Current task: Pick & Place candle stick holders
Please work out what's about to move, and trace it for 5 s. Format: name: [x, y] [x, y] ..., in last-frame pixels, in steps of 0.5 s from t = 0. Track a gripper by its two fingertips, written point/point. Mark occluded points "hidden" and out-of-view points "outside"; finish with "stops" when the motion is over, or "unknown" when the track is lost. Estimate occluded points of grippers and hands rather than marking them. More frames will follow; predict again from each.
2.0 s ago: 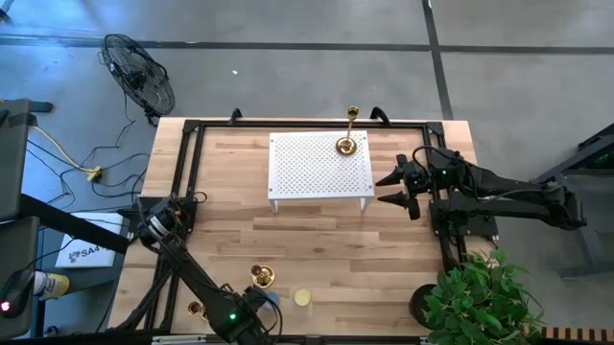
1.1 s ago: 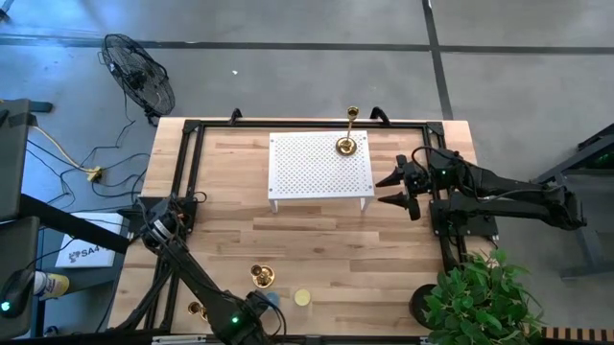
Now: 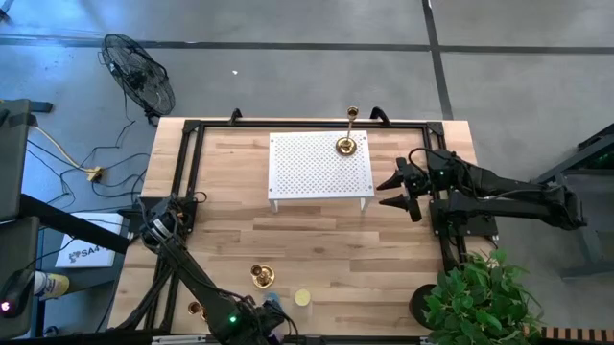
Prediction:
purple glass candle holder: [275, 333] [310, 315] [324, 276] [339, 237] hidden hidden hidden hidden hidden hidden [347, 208]
robot's left gripper: [266, 328]/[273, 342] [304, 307]/[308, 325] [323, 261]/[326, 277] [330, 230]/[332, 245] [335, 219]/[336, 234] [332, 217]/[334, 232] [333, 219]/[334, 234] [333, 219]/[334, 234] [333, 217]/[334, 234] [331, 208]/[333, 228] [316, 215]/[320, 234]
robot's right gripper: [379, 202]/[376, 189] [380, 212]/[376, 198] [382, 223]/[375, 208] [371, 230]/[364, 213] [357, 228]/[353, 211] [347, 237]/[343, 219] [338, 239]/[335, 221] [337, 238]/[334, 222] [337, 237]/[334, 222] [337, 233]/[335, 219] [345, 221]/[344, 206]

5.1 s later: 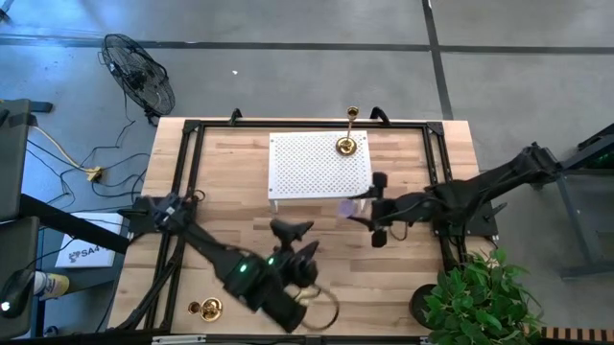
purple glass candle holder: [347, 208] [362, 173] [359, 168] [354, 174] [355, 175] [356, 175] [357, 176] stops
robot's left gripper: [313, 222]/[317, 240] [307, 241]/[313, 261] [307, 243]/[312, 264] [307, 244]/[312, 265] stops
robot's right gripper: [348, 215]/[348, 200] [366, 173]/[370, 159] [355, 175]/[359, 162] [351, 182]/[355, 170] [352, 182]/[357, 169] [354, 185]/[359, 171] [355, 184]/[359, 171] [356, 184]/[361, 170] stops

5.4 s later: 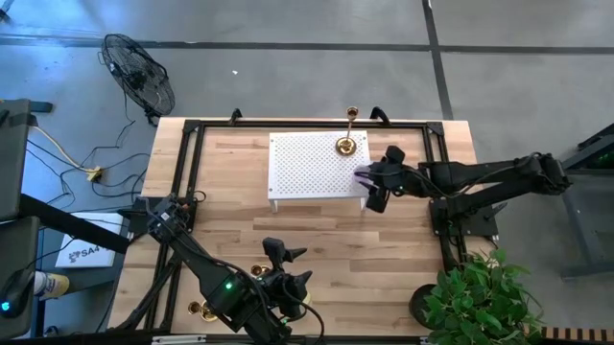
purple glass candle holder: [363, 175] [361, 178] [356, 186] [354, 187] [355, 182] [355, 182] [357, 177] [354, 175] stops
robot's left gripper: [306, 249]/[311, 270] [306, 249]/[311, 271] [306, 250]/[310, 272] [306, 251]/[310, 273] [306, 251]/[310, 272] [306, 251]/[310, 273] [304, 263]/[305, 286] [304, 263]/[305, 286] [304, 268]/[304, 291] [306, 270]/[306, 294] [324, 283]/[327, 309]
robot's right gripper: [360, 183]/[366, 169] [360, 182]/[366, 168] [357, 188]/[360, 174] [352, 194]/[355, 179] [353, 189]/[357, 174] [353, 190]/[356, 176] [353, 186]/[358, 171] [353, 185]/[358, 170] [354, 188]/[358, 172] [370, 189]/[374, 172] [388, 200]/[389, 183]

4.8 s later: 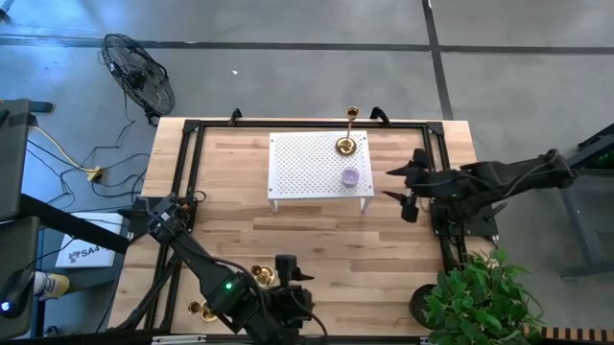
robot's left gripper: [315, 278]/[315, 303] [334, 298]/[336, 326] [335, 288]/[339, 315] [310, 260]/[319, 286] [272, 285]/[283, 307] [257, 287]/[273, 302] [257, 280]/[274, 294] [260, 275]/[275, 290] [257, 271]/[268, 286] [249, 273]/[254, 282] [244, 255]/[250, 263]
robot's right gripper: [382, 192]/[386, 174] [391, 214]/[389, 196] [396, 227]/[390, 208] [391, 234]/[385, 215] [382, 237]/[378, 218] [379, 239]/[374, 220] stops

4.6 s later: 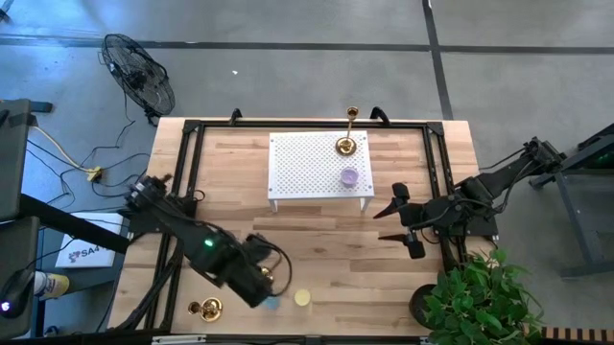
robot's left gripper: [250, 266]/[255, 275] [241, 252]/[247, 260] [238, 255]/[246, 261] [242, 265]/[249, 272] [239, 277]/[244, 287] [244, 285]/[249, 294] [245, 284]/[251, 293] [248, 285]/[253, 294] [242, 283]/[248, 291] [246, 275]/[253, 283] [246, 272]/[252, 279]

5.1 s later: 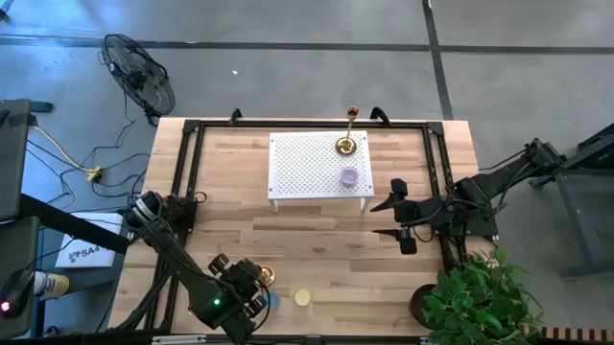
brass candlestick holder: [261, 275] [261, 275] [261, 275] [261, 273] [263, 267] [266, 263] [285, 249] [305, 236] [312, 240] [314, 242] [316, 245]
robot's left gripper: [247, 271]/[253, 278] [254, 270]/[260, 277] [257, 267]/[264, 274] [257, 265]/[262, 271] [264, 266]/[264, 266] [269, 261]/[269, 262] [286, 248]/[286, 249] [306, 236]/[306, 237] [314, 240]/[314, 240] [315, 242]/[315, 243] [321, 247]/[321, 247]
robot's right gripper: [372, 231]/[370, 212] [372, 231]/[370, 212] [372, 231]/[370, 213] [372, 232]/[370, 213] [372, 231]/[370, 213] [371, 232]/[369, 213] [372, 248]/[364, 228] [340, 251]/[335, 230] [319, 255]/[315, 236] [313, 256]/[310, 242] [313, 247]/[312, 246]

